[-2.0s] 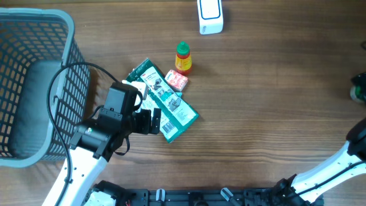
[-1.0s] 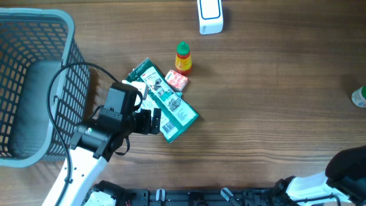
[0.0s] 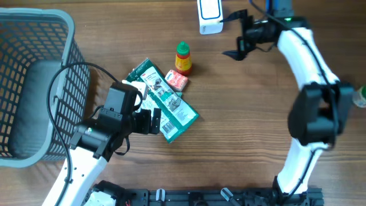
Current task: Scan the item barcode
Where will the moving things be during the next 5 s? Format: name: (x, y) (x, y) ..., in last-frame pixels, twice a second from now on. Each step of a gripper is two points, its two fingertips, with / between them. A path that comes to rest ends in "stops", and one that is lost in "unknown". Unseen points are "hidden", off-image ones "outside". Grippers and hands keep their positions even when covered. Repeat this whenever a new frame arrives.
red sauce bottle with green cap: (183, 59) (181, 59) (180, 58) (178, 58) (186, 61) (200, 68) (211, 74) (223, 80) (234, 86) (232, 110) (234, 122)
robot's right gripper: (215, 24)/(219, 52) (181, 30)/(187, 57) (178, 37)/(185, 64) (168, 47)/(176, 68) (172, 58)/(177, 67) (192, 82)/(199, 88) (218, 94)/(228, 99) (237, 98)/(248, 100) (231, 97)/(242, 99) (230, 130)/(241, 133) (230, 133)/(247, 140)

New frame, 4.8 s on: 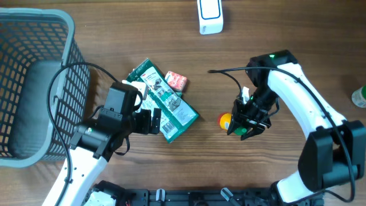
red sauce bottle with green cap: (232, 124) (237, 121) (229, 116) (230, 119) (230, 119) (230, 118) (230, 118) (230, 118) (230, 118) (227, 120) (226, 120)
robot's right gripper: (229, 134)/(241, 138) (230, 133)/(252, 141) (233, 122)/(246, 127) (231, 117)/(246, 123) (226, 102)/(248, 110) (229, 82)/(257, 93) (236, 86)/(260, 99) (227, 105)/(250, 121) (215, 111)/(237, 126) (212, 118)/(231, 132) (211, 118)/(232, 136)

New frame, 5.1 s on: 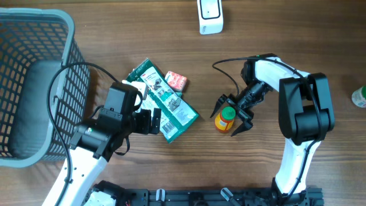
red sauce bottle with green cap: (225, 120) (223, 121) (223, 123) (225, 121) (238, 113) (242, 84) (234, 59) (225, 33) (216, 14) (215, 12) (247, 18)
robot's right gripper: (212, 118)/(231, 135) (213, 119)/(224, 132) (213, 123)/(223, 135) (215, 118)/(225, 132) (231, 105)/(240, 120) (241, 69)/(246, 86) (254, 44)/(259, 60) (230, 25)/(236, 38) outside/(231, 1) outside/(227, 4) (249, 4)/(256, 18)

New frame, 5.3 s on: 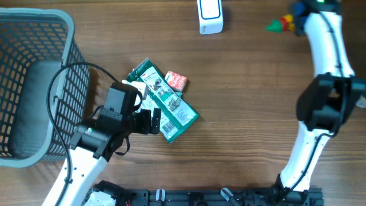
red sauce bottle with green cap: (290, 23) (341, 52) (348, 67) (342, 73) stops
small red and white packet: (176, 81) (176, 81) (176, 81) (176, 81) (176, 81) (176, 81) (176, 81) (176, 81) (175, 81) (184, 73) (195, 63)
robot's right gripper: (304, 14)/(308, 29) outside (359, 58)/(363, 76) (359, 56)/(365, 81) (315, 18)/(325, 46) (218, 41)/(241, 58) (180, 70)/(199, 77) (177, 82)/(187, 87) (176, 82)/(183, 85) (181, 82)/(182, 82) (204, 59)/(204, 59)

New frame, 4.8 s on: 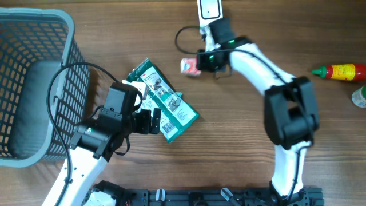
small red and white packet: (191, 66) (200, 68) (208, 86) (208, 84) (212, 91) (205, 92) (199, 50) (203, 31) (200, 32) (205, 13) (212, 9)
robot's right gripper: (198, 66)/(198, 66) (204, 65)/(204, 65) (214, 79)/(214, 79) (214, 76)/(214, 75) (218, 82)/(218, 81) (212, 86)/(212, 85) (206, 46)/(206, 45) (209, 39)/(209, 40) (208, 39)/(208, 39) (210, 20)/(210, 21) (214, 18)/(214, 19)

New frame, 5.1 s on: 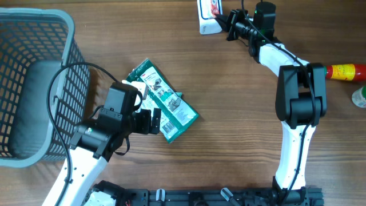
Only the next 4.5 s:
small red and white packet: (213, 8) (201, 12) (244, 23) hidden (340, 106) stops
robot's right gripper: (215, 16)/(214, 16) (205, 20)/(205, 21) (247, 15)/(247, 16) (318, 73)/(319, 73) (340, 95)/(340, 97) (331, 65)/(333, 92) (255, 49)/(271, 61) (188, 81)/(204, 74) (171, 109)/(181, 97) (177, 106)/(177, 106)

